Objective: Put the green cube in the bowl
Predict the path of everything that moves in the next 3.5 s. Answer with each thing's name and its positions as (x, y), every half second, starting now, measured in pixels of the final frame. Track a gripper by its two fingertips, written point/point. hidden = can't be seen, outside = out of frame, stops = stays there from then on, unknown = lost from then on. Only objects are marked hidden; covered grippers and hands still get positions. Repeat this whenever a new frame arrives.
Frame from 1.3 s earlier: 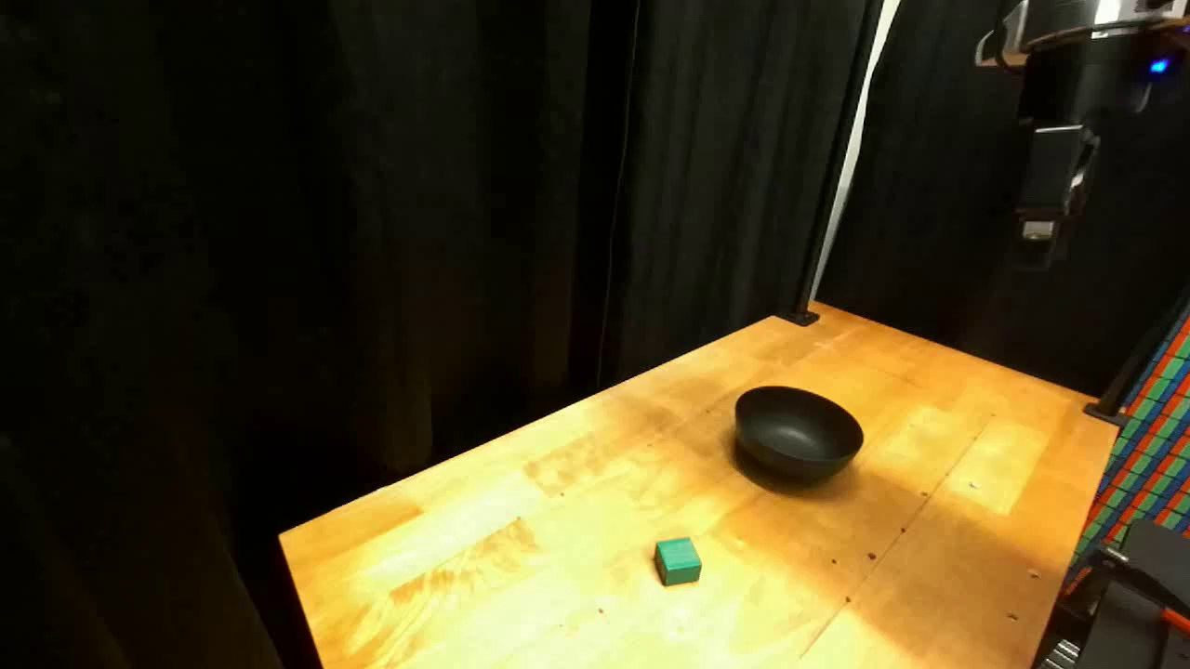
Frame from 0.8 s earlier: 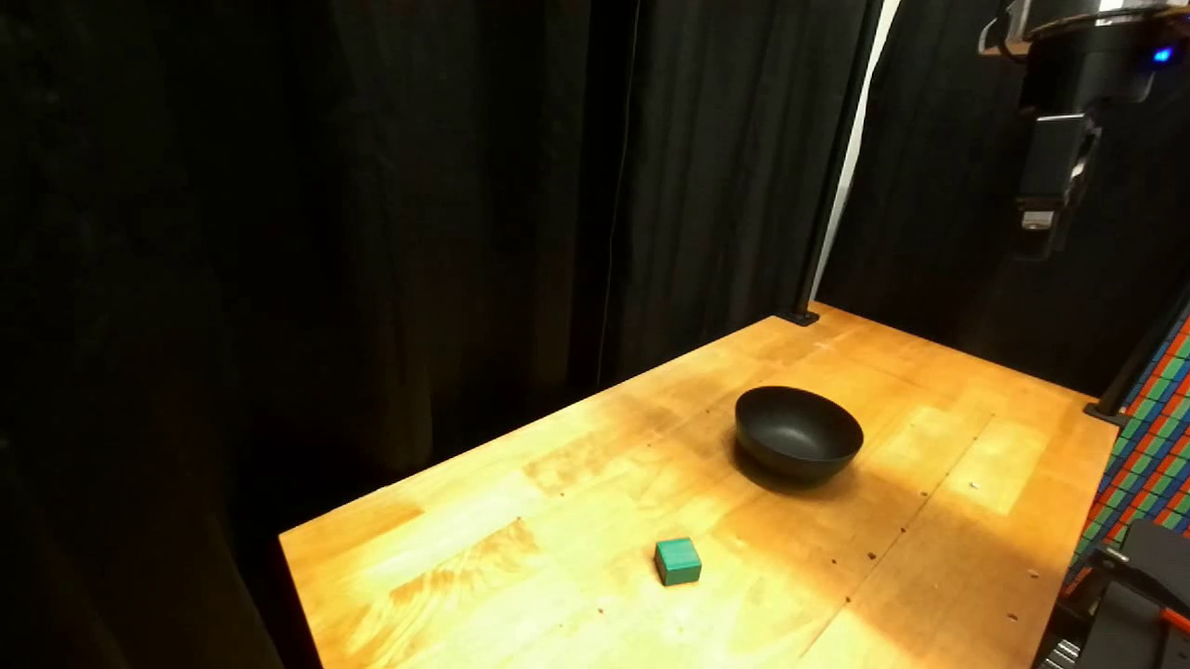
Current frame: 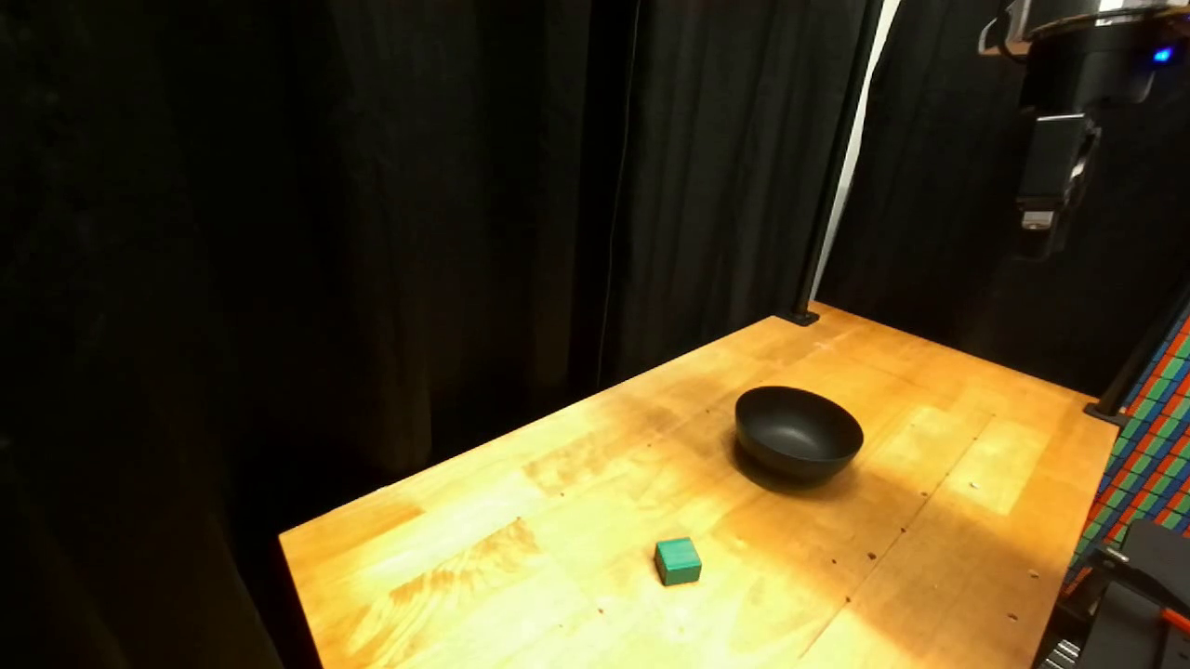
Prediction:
green cube: (677, 561) (677, 561) (677, 561) (677, 561) (678, 559) (691, 543) (704, 526) (714, 513)
black robot gripper: (1028, 258)/(1047, 247) (1010, 280)/(1034, 266) (878, 383)/(917, 351) (773, 498)/(820, 452) (715, 583)/(763, 527) (712, 568)/(751, 523) (708, 553)/(740, 518) (705, 541)/(731, 515)

